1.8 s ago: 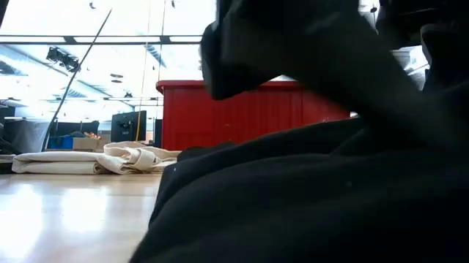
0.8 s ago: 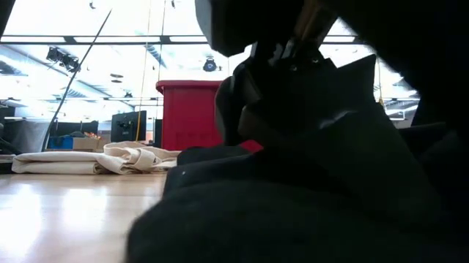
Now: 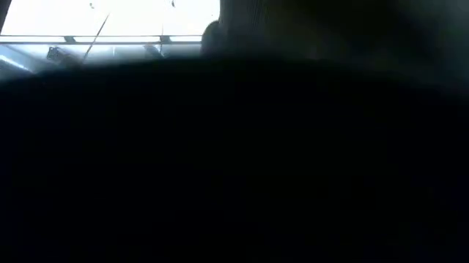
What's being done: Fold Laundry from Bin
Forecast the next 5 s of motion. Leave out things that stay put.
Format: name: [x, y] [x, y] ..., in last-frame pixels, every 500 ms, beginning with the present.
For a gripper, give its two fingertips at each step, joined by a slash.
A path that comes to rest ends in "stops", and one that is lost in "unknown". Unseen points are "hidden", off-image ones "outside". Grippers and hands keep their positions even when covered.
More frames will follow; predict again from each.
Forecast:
black garment: [234, 164] [234, 146] [234, 131] stops
robot's left gripper: outside outside outside outside outside [228, 49]/[229, 44] [231, 90]/[233, 86] [179, 132]/[185, 129] [176, 151]/[184, 147] [190, 157]/[192, 156] [189, 127]/[189, 127]
robot's right gripper: [423, 146]/[425, 152] [437, 149]/[439, 155] [448, 154]/[449, 159] [456, 170]/[459, 172] [401, 106]/[405, 108] [355, 119]/[359, 123] [330, 96]/[333, 102] [315, 87]/[318, 94] [291, 126]/[294, 133] [288, 124]/[291, 132] [302, 131]/[306, 139]

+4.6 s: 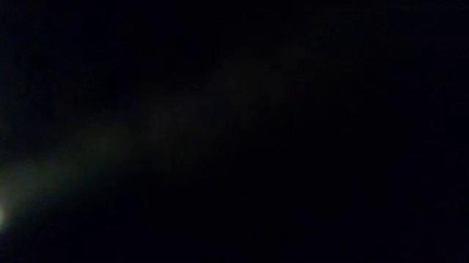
black garment: [234, 131] [234, 131] [234, 131] [234, 131] [261, 141] [304, 156] [348, 171] [352, 173] [355, 175] stops
robot's left gripper: [194, 151]/[195, 151] [184, 125]/[184, 125] [185, 134]/[185, 134] [183, 133]/[183, 133] [191, 132]/[191, 132] [183, 102]/[182, 105] [223, 73]/[219, 52] [266, 145]/[274, 134] [271, 170]/[282, 159] [279, 130]/[290, 115] [278, 142]/[291, 127]
robot's right gripper: [290, 126]/[294, 134] [304, 131]/[307, 139] [335, 134]/[332, 143] [419, 204]/[406, 208] outside/[467, 219] [377, 131]/[374, 135] [353, 118]/[353, 121] outside/[468, 148] outside [366, 110]/[373, 120] [333, 159]/[344, 159]

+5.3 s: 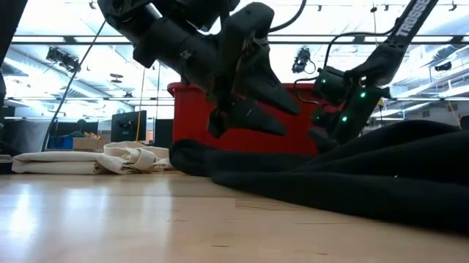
black garment: [355, 175] [355, 176] [355, 177] [355, 177] [355, 177] [355, 177] [355, 177] [366, 148] [365, 137] [345, 151] [335, 153]
robot's left gripper: [286, 131]/[298, 111] [288, 125]/[301, 103] [303, 99]/[316, 70] [342, 2]/outside outside outside outside outside [357, 54]/[357, 54] [270, 109]/[271, 109] [257, 117]/[259, 117]
robot's right gripper: [318, 173]/[330, 173] [302, 138]/[311, 139] [373, 101]/[374, 113] [423, 53]/[415, 76] [428, 14]/[425, 48] outside/[449, 13] outside outside outside outside outside

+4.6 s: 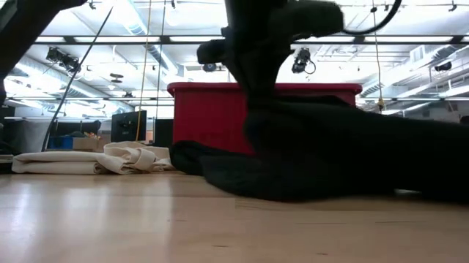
black garment: [341, 153] [333, 153] [332, 153] [331, 127] [330, 100] [327, 88] [308, 107] [291, 133] [305, 156] [305, 174] [304, 177]
robot's left gripper: [261, 112]/[262, 112] [257, 117]/[259, 117] [254, 117]/[256, 117] [250, 99]/[252, 98] [257, 6]/[258, 4] outside outside outside [235, 71]/[236, 71] [231, 100]/[237, 105] [253, 57]/[263, 44]
robot's right gripper: outside outside outside outside outside outside outside outside [416, 72]/[416, 72] [407, 102]/[399, 103] [402, 44]/[393, 62]

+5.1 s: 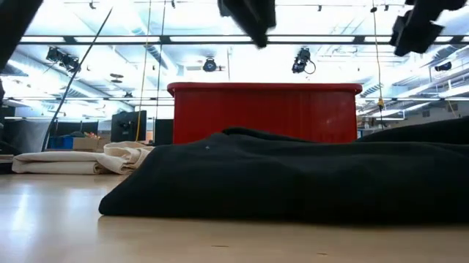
black garment: [304, 177] [304, 177] [304, 177] [304, 178] [297, 159] [309, 124] [311, 114] [309, 115] [308, 116] [312, 110] [319, 99]
robot's left gripper: [262, 46]/[269, 28] [222, 65]/[211, 42] [205, 164]/[177, 186] [201, 200]/[176, 223] [207, 113]/[206, 112] [231, 28]/[231, 28] [238, 13]/[238, 13] [233, 16]/[233, 15] [228, 17]/[229, 15] [229, 16]/[229, 15] outside
robot's right gripper: [408, 33]/[397, 57] outside outside outside outside outside/[428, 93] outside/[442, 114] outside outside/[424, 68] [446, 161]/[402, 145] outside

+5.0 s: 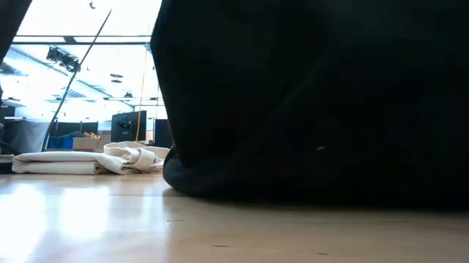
black garment: [319, 99] [296, 99] [274, 99] [257, 101] [263, 102] [290, 91] [321, 77] [317, 63] [289, 73] [323, 101] [308, 94]
robot's left gripper: outside outside outside [297, 35]/outside [151, 125]/[150, 132] [196, 28]/[196, 26] outside outside [228, 7]/[229, 7] [201, 79]/[201, 79] [165, 79]/[164, 78]
robot's right gripper: outside outside outside outside outside outside outside outside [323, 13]/[323, 13] [401, 58]/[400, 60] outside

